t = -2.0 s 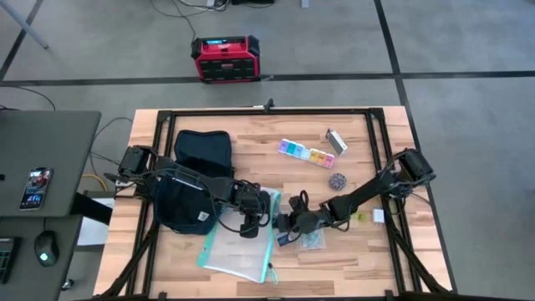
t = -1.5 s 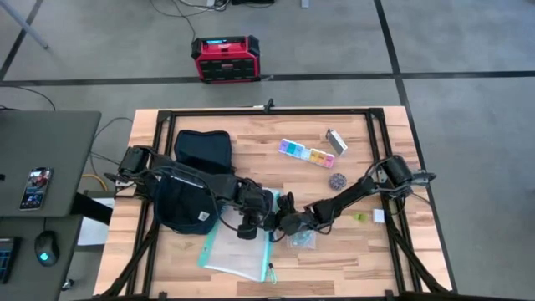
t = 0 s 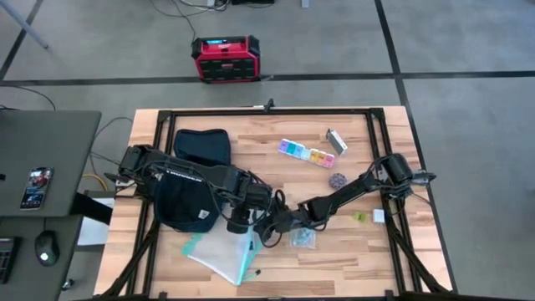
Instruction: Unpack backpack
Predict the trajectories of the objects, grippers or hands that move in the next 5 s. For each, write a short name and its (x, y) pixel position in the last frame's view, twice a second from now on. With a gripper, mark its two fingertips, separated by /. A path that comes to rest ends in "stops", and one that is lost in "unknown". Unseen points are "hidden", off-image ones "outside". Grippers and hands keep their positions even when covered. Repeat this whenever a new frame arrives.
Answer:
small clear plastic bag: (303, 237) (303, 237) (303, 237) (268, 216) (219, 178) (202, 182) (199, 188) stops
rainbow pill organizer: (306, 154) (306, 154) (306, 154) (306, 154) (306, 154) (306, 154) (306, 154) (306, 154) (306, 154) (303, 173) (304, 218)
left gripper: (255, 220)/(257, 215) (257, 220)/(258, 215) (257, 221)/(259, 216) (223, 198)/(225, 191) (192, 175)/(193, 168) (185, 170)/(187, 164) (191, 176)/(193, 166) (196, 180)/(199, 168) (197, 179)/(200, 167) (200, 185)/(204, 173) (204, 211)/(211, 198)
right gripper: (253, 232)/(256, 222) (293, 239)/(294, 225) (299, 239)/(301, 233) (267, 215)/(267, 210) (221, 179)/(221, 175) (239, 170)/(241, 156) (278, 165)/(282, 147) (298, 162)/(303, 145) (301, 161)/(305, 146) (301, 180)/(303, 167) (302, 225)/(303, 212)

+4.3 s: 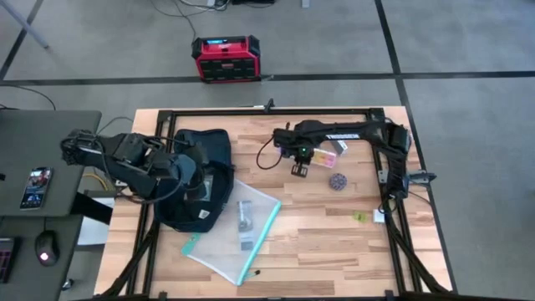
mesh pouch with teal zipper: (233, 231) (233, 231) (233, 231) (233, 231) (232, 231) (228, 230) (219, 228) (221, 228) (222, 228) (220, 226) (216, 222)
slim grey and blue box: (246, 225) (246, 225) (246, 225) (245, 225) (244, 225) (237, 223) (228, 221) (228, 221) (229, 221) (227, 219) (222, 214)
rainbow pill organizer: (306, 154) (302, 202) (305, 234) (297, 230) (278, 232) (267, 239) (253, 240) (256, 240) (253, 240) (246, 237) (231, 230)
left gripper: (197, 178)/(201, 166) (203, 198)/(209, 186) (206, 225)/(215, 213) (210, 233)/(217, 222) (212, 230)/(215, 227) stops
right gripper: (302, 160)/(305, 147) (300, 208)/(301, 196) (303, 241)/(303, 228) (294, 237)/(294, 224) (278, 238)/(277, 226) (265, 246)/(263, 233) (254, 247)/(253, 233) (270, 250)/(269, 230) (281, 252)/(282, 232) (265, 242)/(267, 226) (243, 232)/(246, 217)

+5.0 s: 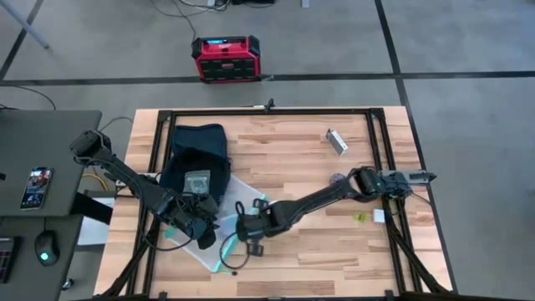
rainbow pill organizer: (231, 230) (227, 230) (223, 229) (222, 228) (219, 225) stops
left gripper: (213, 228)/(216, 225) (213, 228)/(216, 225) (213, 228)/(216, 225) (213, 228)/(216, 225) (216, 227)/(217, 221) (224, 222)/(222, 214) (233, 213)/(231, 204) (233, 206)/(232, 197) stops
right gripper: (243, 232)/(246, 217) (242, 227)/(245, 215) (240, 222)/(243, 213) (242, 222)/(246, 215) (234, 221)/(237, 215) (269, 218)/(273, 209) (332, 216)/(337, 204) (352, 217)/(357, 206) (356, 222)/(360, 210) (358, 222)/(361, 213) (350, 220)/(353, 215)

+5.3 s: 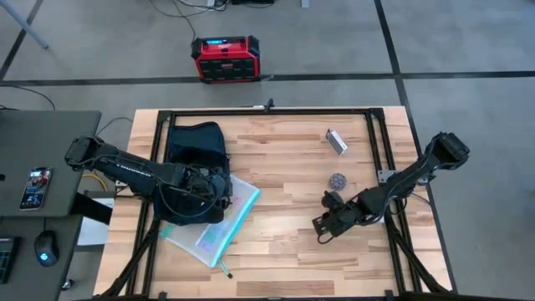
right gripper: (339, 220)/(341, 214) (291, 219)/(293, 214) (260, 217)/(262, 211) (255, 213)/(257, 207) (250, 209)/(252, 202) (268, 221)/(273, 207) (262, 207)/(267, 196) (258, 206)/(262, 197) (255, 206)/(258, 199) (254, 207)/(258, 200) (252, 211)/(255, 205)

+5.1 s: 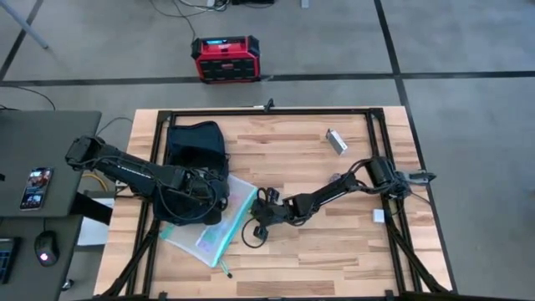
small lime green item: hidden hidden hidden hidden (255, 205) hidden hidden hidden hidden hidden (251, 228)
right gripper: (252, 212)/(255, 206) (250, 215)/(252, 208) (253, 215)/(255, 206) (255, 214)/(259, 204) (257, 214)/(261, 203) (257, 213)/(262, 203) (257, 212)/(263, 202) (255, 214)/(262, 205) (254, 216)/(261, 208) (254, 219)/(261, 210) (255, 224)/(263, 213)

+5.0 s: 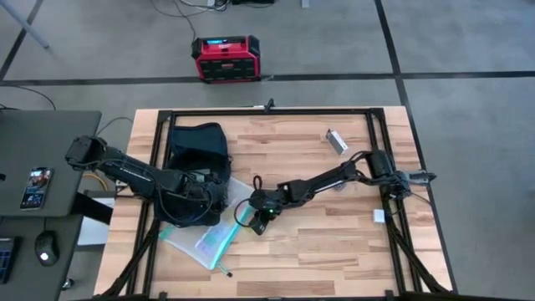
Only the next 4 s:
playing card box: (336, 142) (336, 142) (336, 142) (336, 142) (336, 142) (336, 142) (327, 149) (319, 153) (313, 156)
left gripper: (225, 207)/(225, 203) (224, 207)/(224, 203) (224, 205)/(224, 200) (223, 204)/(224, 197) (223, 199)/(224, 191) (224, 182)/(224, 173) stops
right gripper: (255, 224)/(263, 213) (253, 212)/(259, 205) (275, 201)/(282, 191) (297, 189)/(305, 177) (318, 176)/(326, 163) (334, 156)/(342, 144) (329, 149)/(336, 140) (321, 150)/(329, 142) (309, 159)/(321, 150)

